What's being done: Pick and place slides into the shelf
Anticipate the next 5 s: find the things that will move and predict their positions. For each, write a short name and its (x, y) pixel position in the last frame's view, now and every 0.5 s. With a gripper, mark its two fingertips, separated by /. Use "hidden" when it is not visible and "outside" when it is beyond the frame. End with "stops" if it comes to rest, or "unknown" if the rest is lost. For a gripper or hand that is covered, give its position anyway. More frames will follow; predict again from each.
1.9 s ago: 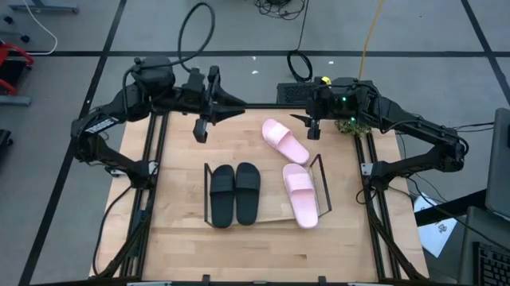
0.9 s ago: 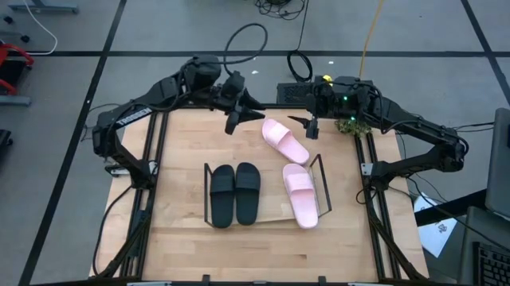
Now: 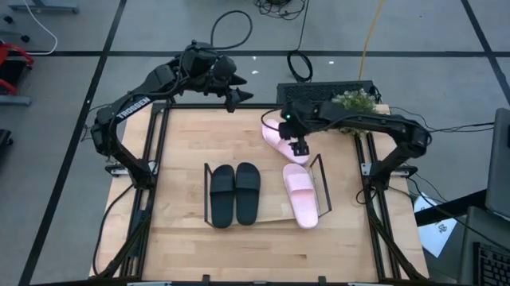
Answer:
pink slide: (285, 141) (285, 141) (285, 141) (284, 141) (284, 141) (282, 133) (280, 125) (278, 118) (267, 162) (269, 178) (272, 186)
robot's left gripper: (247, 82)/(253, 95) (245, 81)/(252, 94) (245, 81)/(251, 94) (244, 82)/(250, 95) (244, 82)/(250, 96) (244, 81)/(250, 96) (237, 73)/(245, 87) (232, 71)/(240, 84) (230, 74)/(237, 87) (227, 79)/(235, 91) (228, 79)/(235, 92)
robot's right gripper: (287, 144)/(285, 129) (284, 144)/(281, 129) (279, 140)/(276, 126) (280, 140)/(277, 128) (281, 138)/(278, 127) (280, 133)/(279, 129) (285, 117)/(285, 117) (278, 101)/(278, 101) (269, 145)/(269, 145) (278, 163)/(278, 163) (280, 170)/(280, 170)

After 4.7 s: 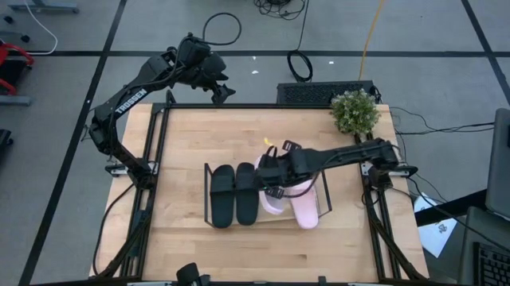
pink slide: (271, 184) (273, 188) (272, 188) (271, 189) (271, 187) (275, 183) (278, 179) stops
pink slide: (300, 195) (301, 195) (302, 191) (303, 186) (304, 183) (305, 183) stops
black slide: (222, 195) (222, 195) (223, 191) (224, 187) (225, 185) (226, 184) stops
black slide: (248, 193) (247, 193) (247, 189) (248, 186) (248, 183) (250, 182) stops
wooden shelf with black metal frame: (268, 195) (268, 195) (268, 191) (269, 186) (270, 183) (271, 182) stops
robot's left gripper: (228, 79)/(235, 92) (228, 79)/(234, 92) (228, 79)/(235, 93) (231, 82)/(237, 97) (233, 84)/(238, 99) (233, 84)/(238, 99) (234, 88)/(240, 103) (235, 89)/(239, 105) (231, 85)/(236, 101) stops
robot's right gripper: (278, 166)/(278, 166) (278, 170)/(278, 170) (278, 178)/(278, 178) (280, 178)/(280, 178) (274, 169)/(274, 169) (277, 166)/(277, 166) (282, 163)/(282, 163) (290, 160)/(290, 160) (286, 161)/(286, 161) (285, 163)/(285, 163) (284, 165)/(284, 165)

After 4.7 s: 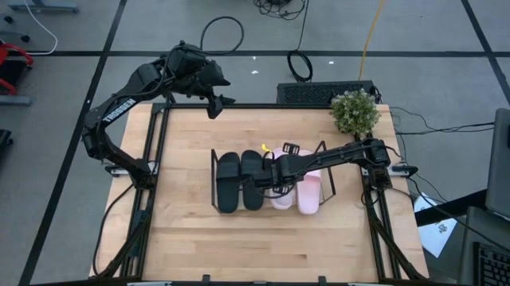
robot's right gripper: (285, 164)/(285, 164) (283, 167)/(283, 167) (283, 169)/(283, 169) (281, 173)/(282, 171) (276, 181)/(278, 176) (275, 181)/(277, 176) (274, 182)/(276, 177) (275, 182)/(277, 176) (274, 184)/(278, 175) (275, 184)/(280, 172) (274, 179)/(280, 168)

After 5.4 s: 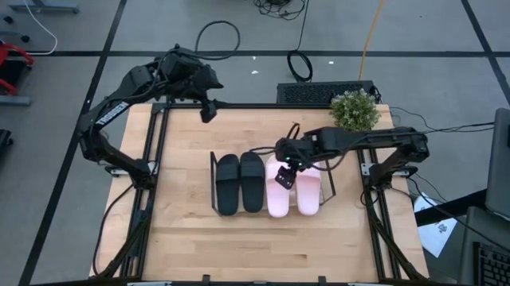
robot's left gripper: (224, 87)/(229, 104) (196, 100)/(201, 116) (187, 117)/(193, 131) (197, 130)/(204, 145) (221, 148)/(229, 163) (223, 151)/(232, 166) (221, 146)/(230, 160) (221, 145)/(230, 161) (221, 145)/(229, 161) (221, 143)/(229, 159) (198, 129)/(207, 144)
robot's right gripper: (279, 175)/(286, 165) (289, 156)/(298, 145) (310, 142)/(319, 132) (331, 152)/(341, 144) (337, 163)/(347, 155) (335, 169)/(344, 161) (333, 173)/(342, 164) (331, 178)/(339, 169) (330, 185)/(337, 176) (327, 190)/(335, 181) (341, 180)/(349, 170)

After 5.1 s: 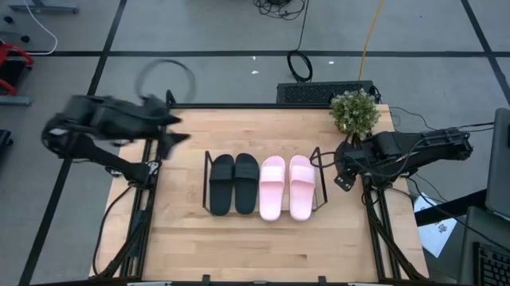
robot's left gripper: (185, 122)/(194, 137) (141, 115)/(143, 130) (139, 132)/(134, 149) (164, 155)/(156, 172) (185, 171)/(176, 187) (193, 170)/(189, 185) (193, 171)/(189, 186) (198, 169)/(195, 184) (201, 169)/(197, 185) stops
robot's right gripper: (341, 177)/(349, 167) (344, 136)/(350, 127) (365, 153)/(361, 141) (361, 182)/(351, 169) (350, 194)/(339, 182) (341, 196)/(330, 184) (335, 190)/(326, 179) stops

